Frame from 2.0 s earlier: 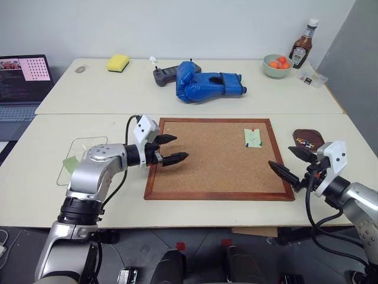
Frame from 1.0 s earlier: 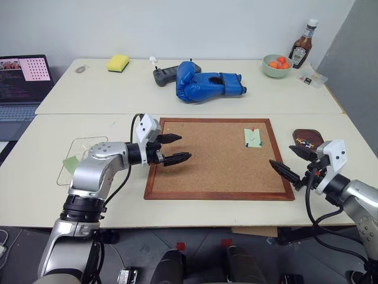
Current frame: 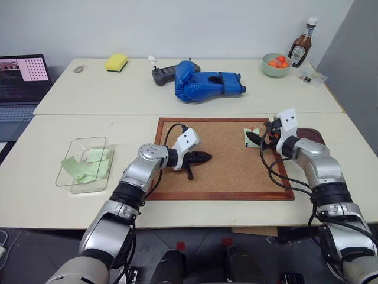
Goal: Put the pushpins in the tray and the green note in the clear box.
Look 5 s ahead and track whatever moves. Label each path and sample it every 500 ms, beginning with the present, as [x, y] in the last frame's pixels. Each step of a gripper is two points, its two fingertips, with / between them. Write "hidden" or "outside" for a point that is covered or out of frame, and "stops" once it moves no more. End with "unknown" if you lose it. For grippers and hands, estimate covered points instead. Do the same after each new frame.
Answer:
red pushpin: [252, 129] [251, 129] [249, 130] hidden hidden hidden hidden hidden hidden [304, 132] hidden
right gripper: [263, 123]/[246, 133] [254, 124]/[240, 132] [249, 127]/[246, 130] [267, 120]/[264, 126] [285, 113]/[283, 123] [309, 133]/[307, 136] [307, 135]/[304, 140] [304, 129]/[298, 141] [285, 134]/[277, 143] [266, 139]/[256, 145] [267, 135]/[262, 138]

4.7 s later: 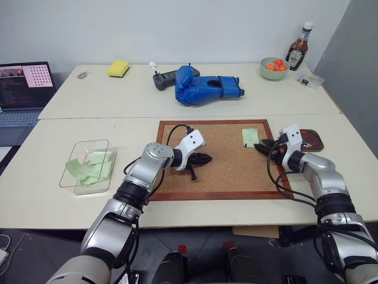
green pushpin: [259, 144] hidden hidden hidden hidden hidden hidden [308, 140] stops
right gripper: [260, 141]/[254, 144] [272, 131]/[268, 134] [283, 122]/[281, 124] [307, 123]/[304, 126] [312, 133]/[307, 139] [297, 132]/[287, 141] [275, 132]/[263, 143] [254, 133]/[239, 144] [250, 137]/[240, 146] [246, 141]/[242, 144] [251, 132]/[250, 134]

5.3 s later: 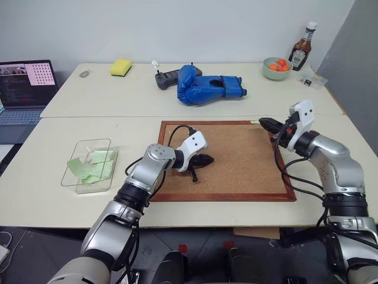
green paper note: [260, 122] [252, 121] [249, 122] [238, 121] [235, 122] [233, 124] [234, 133] [249, 150] [251, 154] [250, 156] [220, 151]
left gripper: [214, 159]/[214, 160] [222, 155]/[224, 158] [224, 114]/[220, 124] [237, 117]/[232, 134] [237, 123]/[234, 130] [236, 127]/[235, 129] [237, 134]/[236, 135] [250, 150]/[250, 151] [252, 153]/[252, 155] [251, 155]/[251, 157] [221, 149]/[221, 151]
right gripper: [260, 118]/[259, 120] [250, 122]/[249, 124] [243, 126]/[242, 129] [232, 134]/[231, 137] [229, 135]/[228, 138] [228, 132]/[228, 135] [233, 119]/[232, 122] [299, 122]/[297, 125] [312, 128]/[309, 130] [309, 129]/[306, 137] [287, 124]/[282, 140]

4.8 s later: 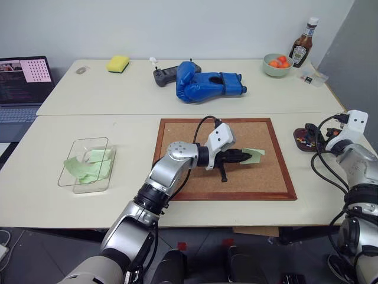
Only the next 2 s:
green paper note: [251, 156] [173, 142] [94, 128] [87, 154] [88, 162]
left gripper: [252, 154]/[252, 156] [173, 141]/[175, 142] [94, 127]/[97, 128] [79, 143]/[90, 140] [103, 140]/[127, 142]
right gripper: [307, 124]/[304, 137] [258, 124]/[250, 144] [209, 124]/[197, 151] [206, 132]/[197, 160] [222, 128]/[206, 149]

